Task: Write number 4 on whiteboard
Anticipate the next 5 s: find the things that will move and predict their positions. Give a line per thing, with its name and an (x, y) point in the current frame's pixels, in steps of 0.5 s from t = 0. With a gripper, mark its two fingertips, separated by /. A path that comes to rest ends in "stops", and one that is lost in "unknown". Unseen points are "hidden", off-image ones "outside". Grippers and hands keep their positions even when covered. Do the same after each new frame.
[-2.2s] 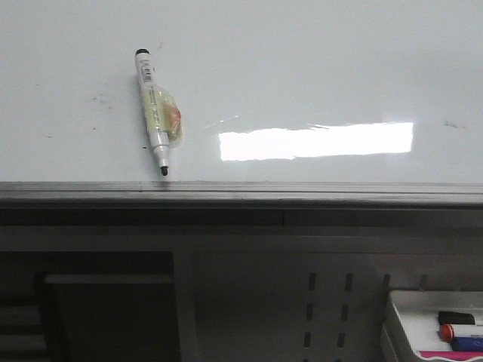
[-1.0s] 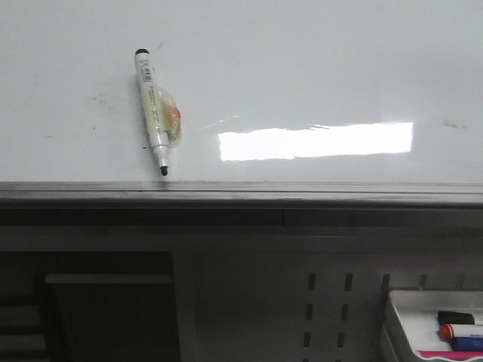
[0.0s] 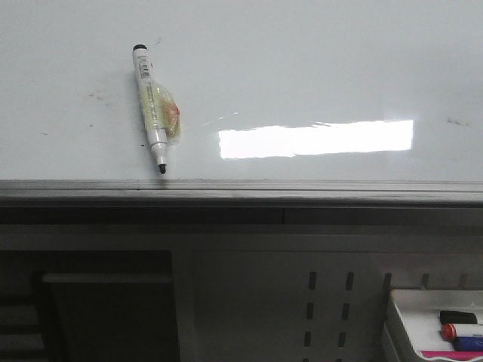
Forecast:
white marker with taped orange magnet: (155, 109) (155, 109) (155, 109) (158, 106) (156, 88) (142, 51) (132, 31) (133, 32) (126, 39) (191, 51) (311, 63)
left gripper: outside (61, 62)/(23, 95) (169, 115)/(127, 137) (167, 142)/(137, 153) (145, 144)/(133, 138) (105, 128)/(110, 104) (89, 117)/(104, 87) (89, 118)/(105, 88) (84, 122)/(97, 95) (82, 127)/(91, 102) outside
right gripper: outside outside outside outside outside outside outside outside (80, 16)/(121, 5) (149, 26)/(187, 23) (279, 48)/(308, 54)

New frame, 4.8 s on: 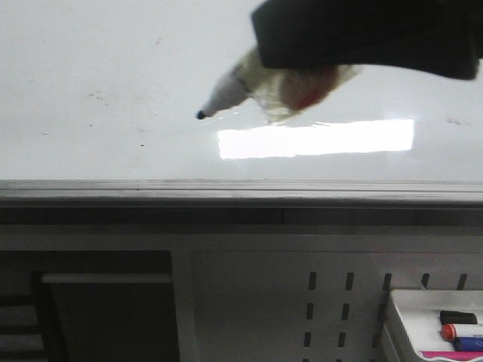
white marker with taped orange magnet: (297, 57) (318, 63) (290, 43) (284, 48) (291, 41) (269, 76) (268, 87) (339, 67) (339, 52) (319, 39) (303, 35)
right gripper: (259, 41)/(291, 45) (294, 52)/(321, 58) (274, 43)/(303, 44) (267, 50)/(296, 51) (276, 44)/(304, 45) (251, 80)/(281, 81) (250, 92)/(280, 92) (321, 73)/(351, 71) (322, 56)/(351, 53) (302, 41)/(331, 37) (287, 35)/(316, 30)

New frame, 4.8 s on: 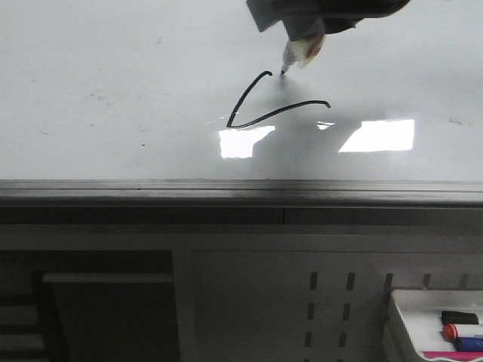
white marker with taped orange magnet: (307, 32) (298, 39) (296, 63) (295, 81) hidden hidden (78, 2) (178, 57) (233, 101) (185, 107) (160, 71)
left gripper: outside outside outside outside outside outside outside outside (57, 51)/(68, 30) (98, 155)/(117, 103) (128, 157)/(136, 108)
right gripper: (291, 32)/(319, 27) (281, 40)/(310, 35) (279, 65)/(310, 58) (276, 84)/(309, 77) outside outside outside outside (188, 104)/(232, 102) (132, 109)/(180, 102) (103, 69)/(151, 64)

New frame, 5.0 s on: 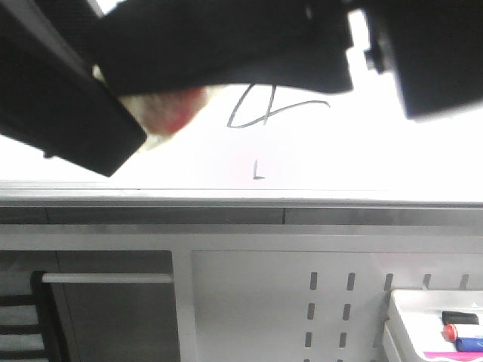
white marker with taped orange magnet: (160, 71) (168, 70) (169, 64) (139, 47) (134, 56) (162, 79) (172, 71) (180, 80) (191, 101) (185, 122) (183, 132)
left gripper: (128, 157)/(136, 108) (146, 173)/(147, 128) (154, 167)/(162, 139) (147, 124)/(135, 115) (155, 113)/(133, 117) (182, 129)/(162, 135) (193, 120)/(174, 127) (195, 120)/(175, 127) (203, 118)/(174, 127) (211, 116)/(171, 127) (214, 110)/(164, 123)
right gripper: (103, 69)/(151, 64) (110, 60)/(158, 60) (107, 60)/(155, 57) outside outside outside outside outside outside outside outside

